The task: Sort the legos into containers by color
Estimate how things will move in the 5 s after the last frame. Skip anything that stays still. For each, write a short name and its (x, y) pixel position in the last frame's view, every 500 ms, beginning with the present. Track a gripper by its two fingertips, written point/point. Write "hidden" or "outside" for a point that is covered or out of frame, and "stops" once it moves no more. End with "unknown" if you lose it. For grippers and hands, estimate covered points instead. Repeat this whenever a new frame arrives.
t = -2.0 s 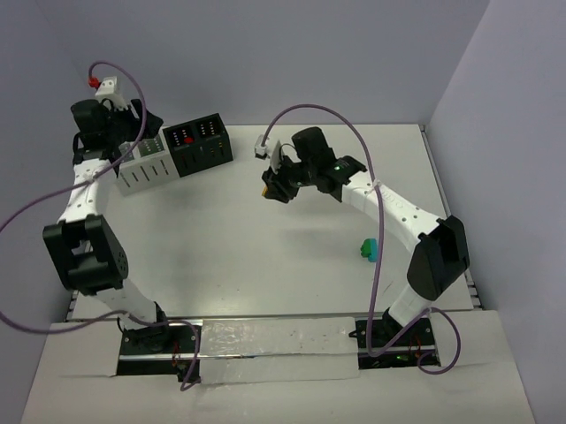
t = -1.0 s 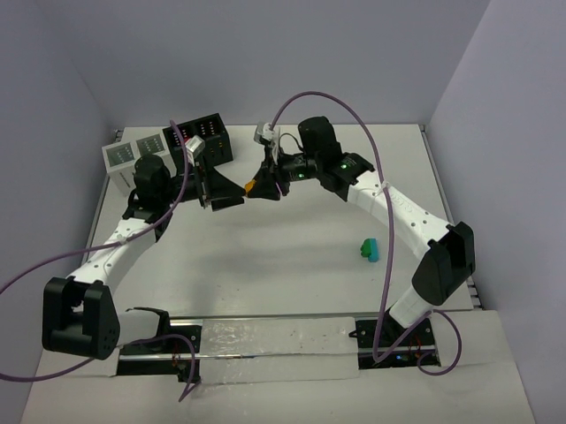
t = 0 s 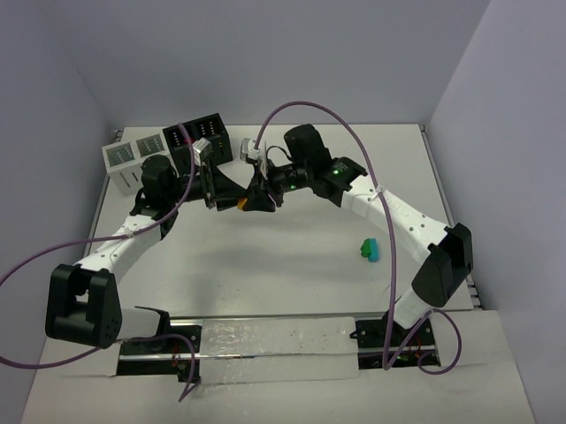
robot's left gripper: (249, 199)/(249, 192) (251, 203)/(252, 196) (250, 201)/(252, 196) (218, 142)/(225, 140) (198, 119)/(208, 120) (199, 119)/(209, 120) (196, 103)/(214, 105) (199, 114)/(218, 120) (201, 150)/(219, 154) stops
robot's right gripper: (243, 208)/(244, 196) (243, 207)/(245, 195) (243, 210)/(246, 188) (261, 201)/(271, 174) (296, 184)/(313, 165) (312, 188)/(331, 173) (321, 190)/(341, 175) (361, 232)/(382, 215) (370, 255)/(390, 244) (371, 259)/(389, 251) (371, 257)/(382, 253)

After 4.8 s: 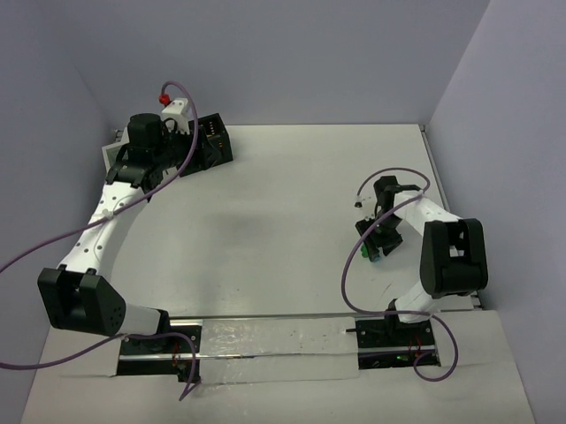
green lego brick: (365, 249) (363, 240) (320, 199) (286, 184) (263, 184) (259, 188) (258, 191) (248, 197) (212, 177) hidden hidden
light blue lego brick: (373, 250) (371, 241) (327, 198) (292, 183) (269, 183) (265, 186) (264, 188) (274, 179) (291, 169) stops
robot's left gripper: (202, 151)/(220, 154) (203, 152)/(221, 154) (221, 186)/(236, 181) (227, 184)/(240, 176) (244, 187)/(255, 180) (251, 188)/(262, 182) (256, 187)/(261, 186) (254, 190)/(260, 189) (210, 185)/(217, 183) (142, 118)/(153, 118) (141, 134)/(151, 133)
robot's right gripper: (370, 260)/(384, 254) (370, 250)/(377, 247) (343, 212)/(349, 209) (281, 195)/(287, 190) (272, 195)/(278, 191) (267, 200)/(273, 195) (265, 202)/(271, 197) (268, 202)/(273, 197) (299, 180)/(306, 176) stops

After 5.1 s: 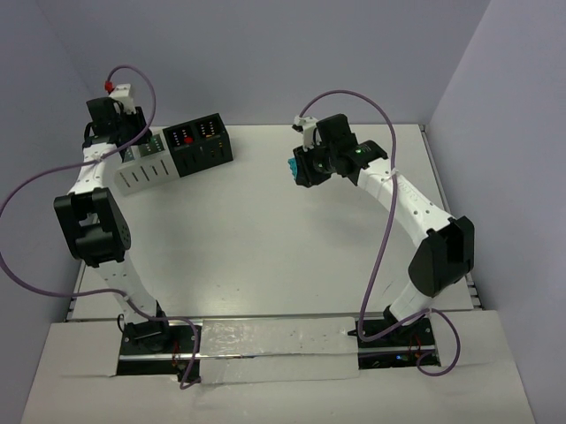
light blue lego brick: (294, 168) (292, 169) (289, 170) (268, 184) (251, 196) (252, 197) (252, 196) (218, 180) (136, 152) (117, 154) (115, 154)
robot's left gripper: (141, 134)/(151, 133) (140, 139)/(154, 138) (144, 127)/(163, 125) (213, 175)/(226, 173) (235, 186)/(247, 183) (241, 188)/(252, 186) (248, 193)/(253, 192) (224, 184)/(229, 182) (113, 140)/(123, 138) (105, 149)/(115, 146) (104, 149)/(114, 147)
robot's right gripper: (297, 182)/(304, 178) (295, 182)/(301, 178) (292, 183)/(298, 179) (267, 199)/(272, 193) (259, 208)/(263, 201) (258, 211)/(261, 204) (256, 208)/(260, 201) (250, 217)/(265, 191) (260, 203)/(277, 180) (273, 197)/(292, 178) (272, 200)/(290, 182)

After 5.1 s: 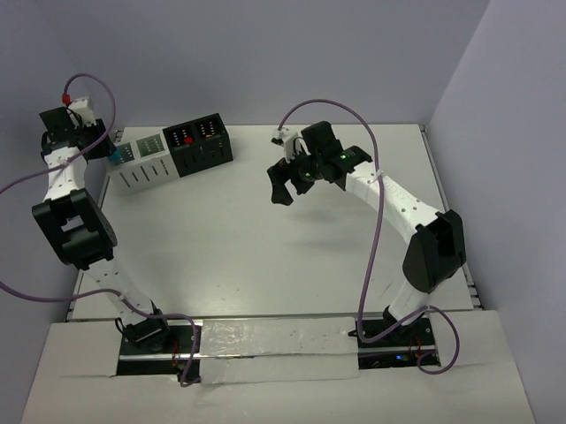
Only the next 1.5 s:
robot's left gripper: (105, 149)/(115, 148) (97, 146)/(122, 142) (156, 117)/(185, 123) (156, 160)/(185, 162)
robot's right gripper: (272, 200)/(290, 183) (273, 199)/(292, 182) (316, 170)/(342, 158) (337, 178)/(367, 169)

